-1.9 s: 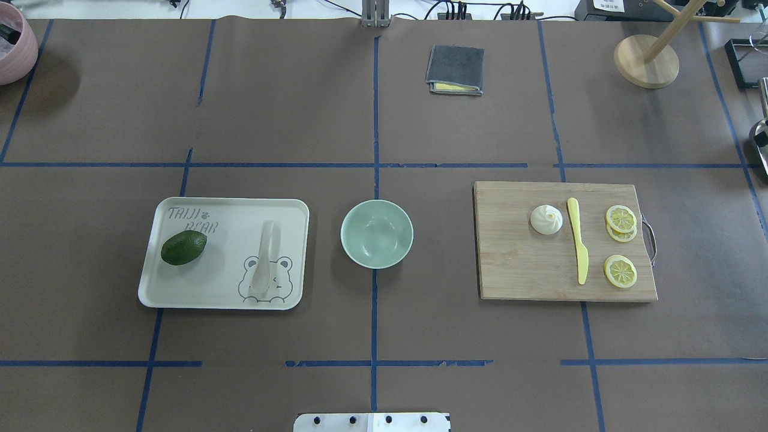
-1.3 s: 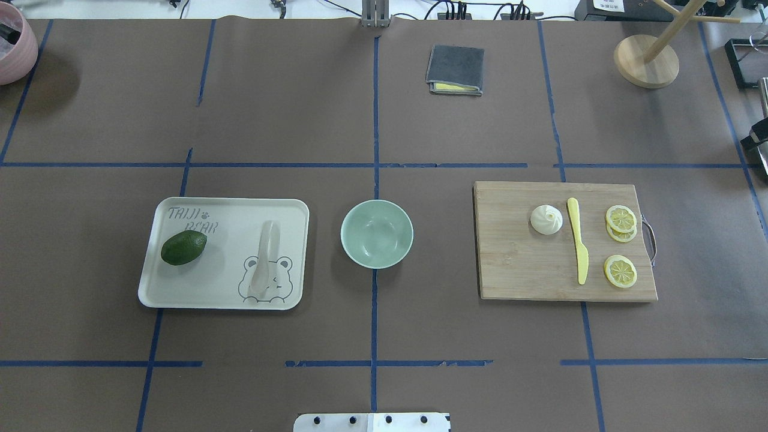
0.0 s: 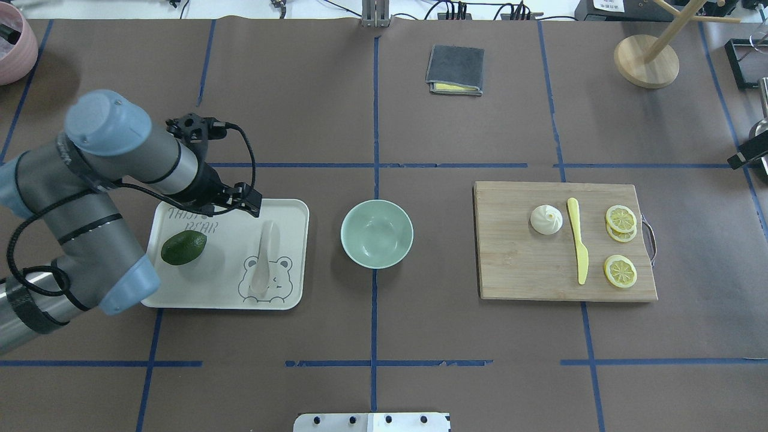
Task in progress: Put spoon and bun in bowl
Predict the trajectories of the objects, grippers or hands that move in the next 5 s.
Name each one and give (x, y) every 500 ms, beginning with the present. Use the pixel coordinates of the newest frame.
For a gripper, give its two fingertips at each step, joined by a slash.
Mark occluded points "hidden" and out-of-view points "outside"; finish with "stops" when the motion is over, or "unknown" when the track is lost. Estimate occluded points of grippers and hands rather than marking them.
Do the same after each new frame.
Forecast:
white soup spoon: (263, 260) (263, 260) (263, 260) (292, 242) (322, 222) (356, 216) (377, 220) stops
robot's left gripper: (213, 211)/(254, 212) (243, 242)/(281, 244) (253, 245)/(279, 246) (266, 244)/(274, 245) (312, 207)/(320, 207) (356, 189)/(364, 188) (375, 205)/(383, 204) (351, 183)/(385, 180) (330, 177)/(365, 174) (327, 177)/(362, 174) (323, 180)/(357, 177)
robot's right gripper: (732, 163)/outside (731, 165)/(767, 155) (730, 166)/(767, 156) (729, 166)/(766, 156) (707, 164)/(745, 156) (655, 172)/(693, 168) (626, 180)/(663, 178) (562, 205)/(604, 206) (522, 214)/(565, 214) (526, 212)/(566, 212) (535, 213)/(560, 213)

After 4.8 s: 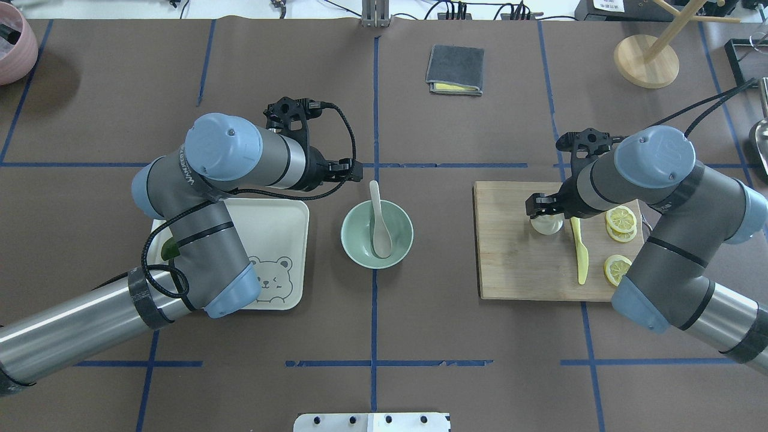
white steamed bun: (546, 220) (537, 218) (466, 206) (404, 206) (385, 224) (392, 240) (390, 240) stops
robot's left gripper: (324, 179)/(358, 176) (324, 180)/(358, 177) (284, 147)/(318, 142) (186, 101)/(218, 96) (175, 100)/(207, 95) (170, 105)/(202, 101) (91, 121)/(125, 132) outside outside outside outside
robot's right gripper: (530, 213)/(565, 212) (539, 212)/(548, 212) (479, 190)/(487, 191) (397, 194)/(402, 195) (379, 217)/(385, 219) (368, 211)/(405, 221) (486, 166)/(533, 176) (663, 141)/(712, 139) outside outside outside

